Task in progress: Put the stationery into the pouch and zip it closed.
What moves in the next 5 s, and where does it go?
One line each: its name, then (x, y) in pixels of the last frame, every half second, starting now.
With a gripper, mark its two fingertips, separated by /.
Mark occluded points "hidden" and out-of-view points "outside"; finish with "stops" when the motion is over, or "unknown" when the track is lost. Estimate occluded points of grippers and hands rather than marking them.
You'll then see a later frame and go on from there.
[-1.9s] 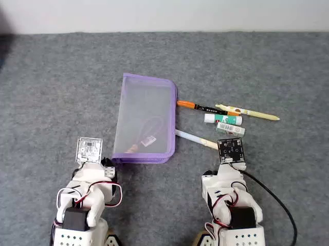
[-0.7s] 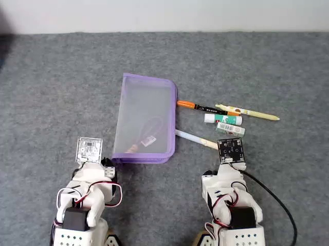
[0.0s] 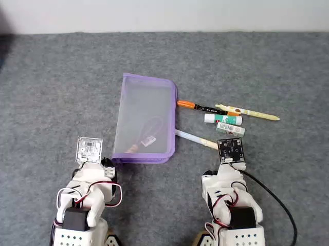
purple mesh zipper pouch: (145, 119) (145, 119) (145, 119) (145, 119) (138, 110) (133, 107) (129, 105) (125, 103) (123, 101) (119, 93) (117, 83)
right gripper: (210, 171)/(215, 171) (209, 163)/(216, 162) (193, 156)/(201, 156) (182, 149)/(191, 146) (168, 130)/(176, 126) (163, 122)/(170, 118) (159, 117)/(167, 113) (155, 114)/(162, 110) (143, 121)/(150, 116) (142, 115)/(149, 111) (151, 104)/(158, 100)

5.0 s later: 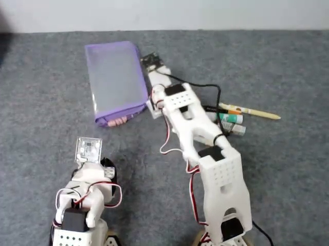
purple mesh zipper pouch: (117, 83) (116, 83) (114, 82) (115, 83) (115, 83) (115, 83) (115, 83) (115, 83) (114, 87) (116, 90) (129, 90)
right gripper: (151, 104)/(158, 100) (147, 101)/(154, 97) (147, 103)/(153, 97) (151, 104)/(156, 96) (156, 104)/(162, 91) (159, 104)/(166, 80) (158, 106)/(164, 73) (151, 108)/(157, 76) (147, 117)/(150, 90) (150, 127)/(152, 107) (172, 135)/(174, 116)

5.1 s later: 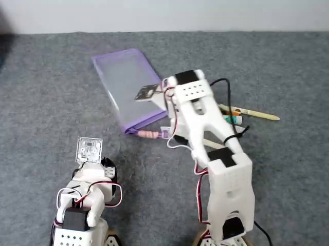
right gripper: (177, 136)/(179, 117) (191, 129)/(193, 112) (173, 142)/(173, 120) (163, 139)/(162, 120) (160, 134)/(159, 118) (155, 133)/(154, 122) (154, 130)/(154, 125) (153, 134)/(152, 129) (151, 139)/(150, 134) (151, 142)/(151, 137) (147, 124)/(147, 120)

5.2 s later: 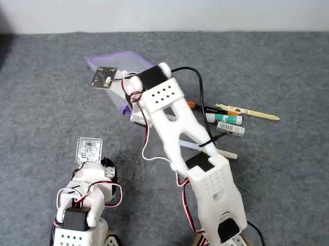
purple mesh zipper pouch: (127, 85) (120, 90) (117, 93) (118, 93) (118, 93) (117, 93) (115, 99) (118, 103) (127, 108) (136, 113) (139, 115)
left gripper: (101, 160)/(105, 158) (101, 160)/(105, 158) (94, 155)/(101, 152) (76, 141)/(90, 138) (73, 134)/(91, 130) (81, 130)/(100, 127) (76, 131)/(94, 128) (79, 130)/(97, 128) (82, 133)/(100, 131) (85, 136)/(103, 134) (90, 138)/(108, 136)
right gripper: (145, 117)/(145, 113) (131, 127)/(131, 122) (123, 132)/(123, 128) (124, 131)/(124, 127) (124, 131)/(124, 126) (123, 131)/(123, 126) (121, 138)/(121, 134) (121, 143)/(122, 138) (125, 149)/(125, 144) (128, 154)/(128, 150) (144, 154)/(145, 150)

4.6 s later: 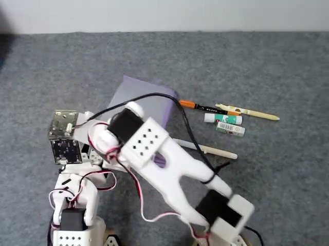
purple mesh zipper pouch: (138, 114) (139, 115) (141, 117) (139, 117) (139, 116) (145, 115) (140, 120) (125, 131) (114, 137) (111, 135) (108, 133)
left gripper: (85, 136)/(103, 134) (91, 139)/(110, 137) (96, 141)/(116, 140) (92, 136)/(110, 137) (95, 129)/(106, 133) (110, 133)/(116, 136) (104, 138)/(109, 140) (85, 141)/(90, 143) (73, 143)/(78, 144) (70, 141)/(75, 142) (67, 139)/(71, 140)
right gripper: (129, 155)/(129, 151) (147, 154)/(149, 149) (166, 153)/(168, 148) (177, 152)/(180, 148) (179, 150)/(181, 146) (187, 145)/(191, 141) (196, 145)/(202, 140) (203, 150)/(213, 141) (204, 152)/(216, 140) (196, 151)/(206, 138) (189, 149)/(196, 135)

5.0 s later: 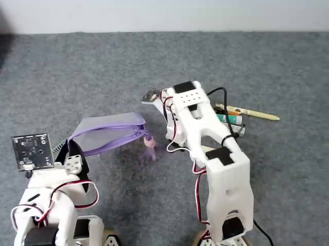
pastel blue and cream pen: (204, 148) (206, 148) (204, 151) (180, 151) (131, 127) (94, 119) (110, 134) (108, 133) (107, 132) stops
right gripper: (189, 149)/(196, 135) (194, 145)/(201, 136) (195, 142)/(201, 138) (171, 134)/(181, 131) (121, 115)/(134, 108) (80, 112)/(92, 101) (93, 124)/(107, 105) (140, 127)/(153, 109) (188, 130)/(199, 114) (217, 130)/(226, 116) (219, 126)/(225, 114)

